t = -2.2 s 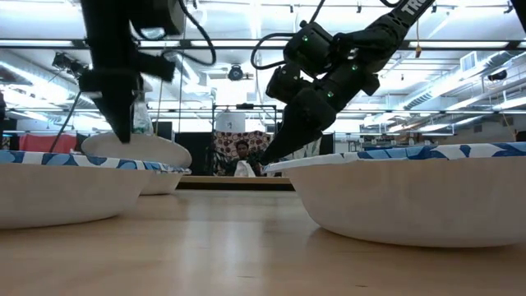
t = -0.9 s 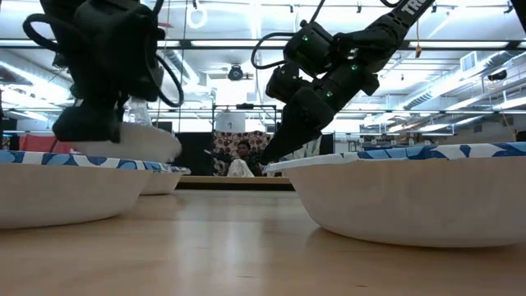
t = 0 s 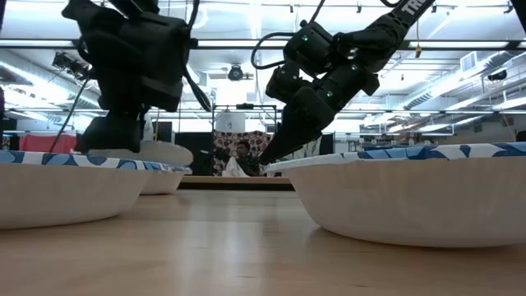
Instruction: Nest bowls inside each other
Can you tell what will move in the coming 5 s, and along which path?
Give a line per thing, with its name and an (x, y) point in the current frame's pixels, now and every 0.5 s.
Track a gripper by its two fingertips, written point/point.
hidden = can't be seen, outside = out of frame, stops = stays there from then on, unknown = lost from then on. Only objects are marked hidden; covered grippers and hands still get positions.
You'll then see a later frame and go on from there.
blue-patterned paper bowl: (140, 158) (142, 160) (144, 162) (146, 169) (148, 176) stops
robot's left gripper: (140, 142)/(137, 151) (141, 134)/(134, 148) (139, 146)/(140, 150) (132, 177)/(133, 180) (133, 162)/(133, 163) (200, 112)/(200, 108) (219, 108)/(221, 104) (239, 127)/(242, 126) (250, 141)/(251, 142) (269, 165)/(270, 167) (287, 176)/(289, 177)
robot's right gripper: (262, 159)/(261, 163) (262, 159)/(261, 163) (261, 152)/(260, 156) (278, 122)/(278, 126) (283, 104)/(284, 110) (358, 120)/(355, 129) (461, 143)/(447, 154) (415, 202)/(410, 198) (362, 140)/(362, 139) (435, 158)/(435, 157) (454, 192)/(451, 185)

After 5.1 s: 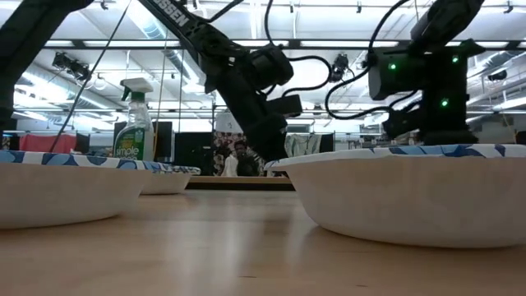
blue-patterned paper bowl: hidden hidden hidden hidden (347, 158) (324, 137) (281, 122) (239, 122) (200, 118) (178, 133) (157, 149)
robot's left gripper: (290, 176)/(292, 177) (289, 183)/(290, 185) (296, 188)/(298, 191) (305, 180)/(306, 184) (302, 157)/(303, 161) (283, 137)/(284, 141) (241, 123)/(244, 127) (205, 117)/(206, 122) (160, 109)/(162, 115) (129, 114)/(135, 121) (103, 145)/(111, 154)
robot's right gripper: (445, 195)/(443, 188) (411, 193)/(411, 186) (410, 198)/(411, 188) (403, 189)/(406, 177) (394, 174)/(398, 162) (368, 155)/(372, 145) (319, 128)/(324, 122) (271, 128)/(275, 121) (227, 123)/(232, 118) (202, 134)/(208, 130) (197, 151)/(205, 147)

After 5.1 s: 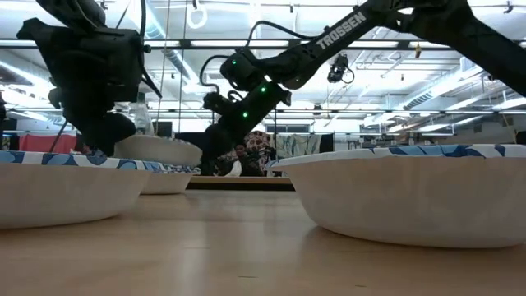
blue-patterned paper bowl: (153, 152) (151, 166) (150, 174) stops
robot's left gripper: (103, 146)/(112, 154) (99, 146)/(106, 154) (120, 138)/(128, 144) (123, 164)/(132, 169) (139, 134)/(146, 139) (169, 106)/(173, 108) (222, 117)/(222, 122) (266, 128)/(259, 125) (262, 150)/(248, 140) (254, 190)/(234, 177) (267, 192)/(249, 176)
robot's right gripper: (200, 159)/(208, 154) (210, 158)/(217, 152) (197, 150)/(204, 146) (195, 164)/(200, 163) (206, 119)/(211, 121) (251, 99)/(254, 100) (304, 100)/(304, 103) (402, 92)/(381, 104) outside/(511, 122) outside outside

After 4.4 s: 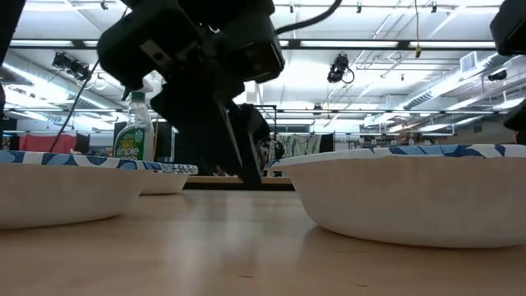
blue-patterned paper bowl: (420, 196) (420, 196) (420, 196) (418, 196) (411, 187) (396, 143) (347, 99) (267, 49) (228, 62) (219, 80) (193, 90)
robot's left gripper: (255, 180)/(237, 169) (267, 188)/(249, 171) (260, 201)/(236, 187) (279, 196)/(261, 187) (287, 188)/(275, 187) (285, 144)/(275, 141) (254, 128)/(240, 128) (207, 95)/(196, 90) (180, 99)/(171, 97) (178, 109)/(172, 110) (153, 112)/(150, 113)
robot's right gripper: outside outside outside outside outside outside/(490, 166) (443, 100)/(417, 117) (344, 67)/(335, 81) (288, 63)/(285, 74) (267, 81)/(266, 89) (226, 93)/(227, 99)

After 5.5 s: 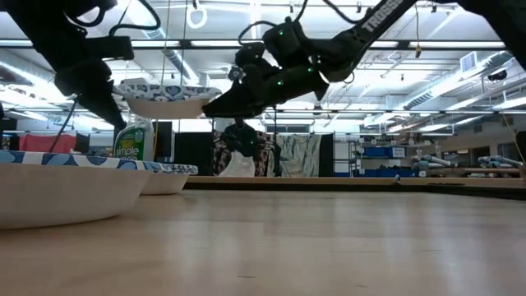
blue-patterned paper bowl: (167, 101) (157, 133) (152, 147) (151, 149) (149, 150) (144, 168) (143, 173) stops
robot's left gripper: (125, 125)/(125, 127) (105, 141)/(114, 142) (94, 154)/(103, 157) (103, 137)/(111, 140) (113, 126)/(117, 128) (123, 123)/(128, 124) (122, 124)/(127, 125) (75, 127)/(63, 117) outside outside outside
robot's right gripper: (203, 108)/(205, 112) (193, 145)/(196, 148) (200, 151)/(204, 151) (212, 162)/(216, 160) (197, 155)/(199, 155) (175, 144)/(180, 145) (189, 141)/(192, 142) (213, 181)/(207, 182) (233, 212)/(223, 209) (214, 195)/(207, 198) (189, 178)/(186, 180)

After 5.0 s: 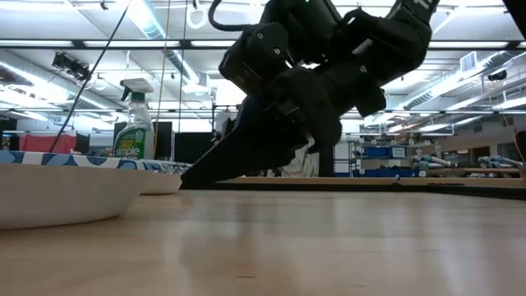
blue-patterned paper bowl: (58, 190) (70, 183) (79, 161) (106, 131) (133, 119) (161, 106) (155, 127) (148, 148) (142, 169) stops
robot's left gripper: outside outside outside (45, 134)/(35, 143) (93, 133)/(98, 143) (100, 122)/(110, 132) (85, 140)/(96, 150) (84, 139)/(93, 150) (101, 130)/(109, 140) (145, 123)/(150, 131) (143, 113)/(147, 116)
robot's right gripper: (189, 178)/(186, 180) (194, 184)/(190, 186) (186, 175)/(184, 177) (191, 137)/(192, 137) (193, 120)/(196, 120) (196, 106)/(200, 109) (180, 150)/(188, 153) (201, 154)/(210, 154) (190, 145)/(197, 148) (186, 145)/(194, 146) (196, 118)/(203, 121)

